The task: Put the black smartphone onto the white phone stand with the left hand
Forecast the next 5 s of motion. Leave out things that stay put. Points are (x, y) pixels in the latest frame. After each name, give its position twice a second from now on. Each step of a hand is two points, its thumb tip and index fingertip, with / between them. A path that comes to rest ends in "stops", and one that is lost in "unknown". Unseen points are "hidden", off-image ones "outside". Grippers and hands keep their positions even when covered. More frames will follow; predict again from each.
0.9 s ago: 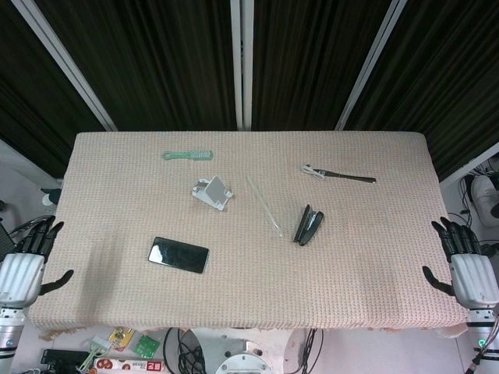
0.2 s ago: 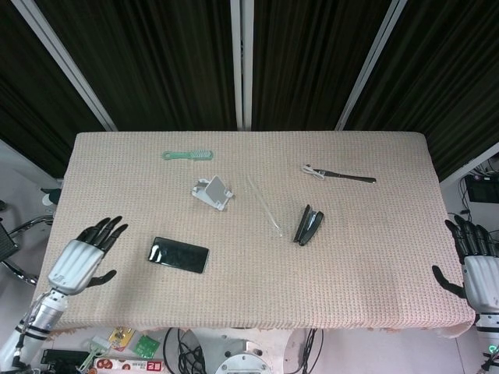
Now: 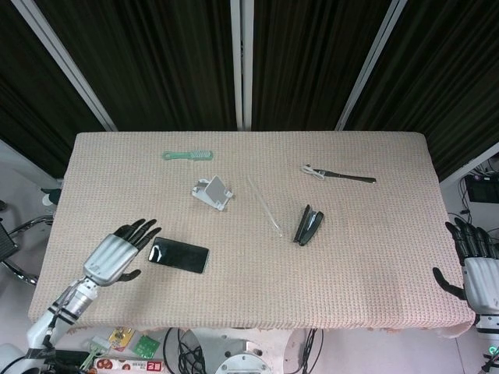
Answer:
black smartphone: (179, 255) (179, 255) (179, 255) (179, 255) (179, 254) (179, 253) (179, 251) (179, 250) (179, 242) (176, 213) (186, 187)
left robot hand: (140, 271)/(161, 228) (165, 268)/(193, 227) (165, 270)/(186, 234) (170, 269)/(189, 235) (170, 268)/(187, 236) (166, 266)/(182, 237) (165, 264)/(180, 236) (166, 262)/(179, 235) (166, 254)/(179, 226) (163, 223)/(176, 196) (177, 195)/(195, 172)
right robot hand: (435, 269)/(447, 223) (445, 268)/(459, 222) (447, 268)/(462, 222) (448, 269)/(463, 223) (448, 269)/(462, 223) (447, 269)/(460, 223) (445, 269)/(457, 223) (444, 270)/(456, 223) (446, 270)/(459, 223) (450, 269)/(465, 223) (454, 269)/(472, 223)

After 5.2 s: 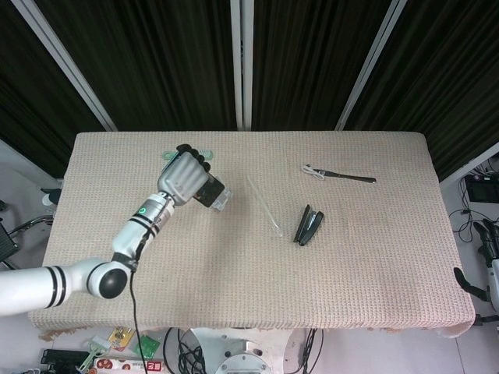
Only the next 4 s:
black smartphone: (194, 180) (200, 176) (202, 181) (204, 182) (205, 179) (205, 180) (208, 182) (212, 183) (215, 183)
left robot hand: (187, 189)/(209, 168) (193, 184)/(216, 167) (197, 188)/(219, 173) (199, 189)/(221, 174) (199, 187)/(220, 170) (198, 189)/(220, 172) (200, 191)/(222, 173) (204, 191)/(227, 169) (207, 190)/(233, 163)
right robot hand: (456, 270)/(475, 224) (460, 270)/(479, 224) (461, 269)/(481, 224) (464, 269)/(486, 224) stops

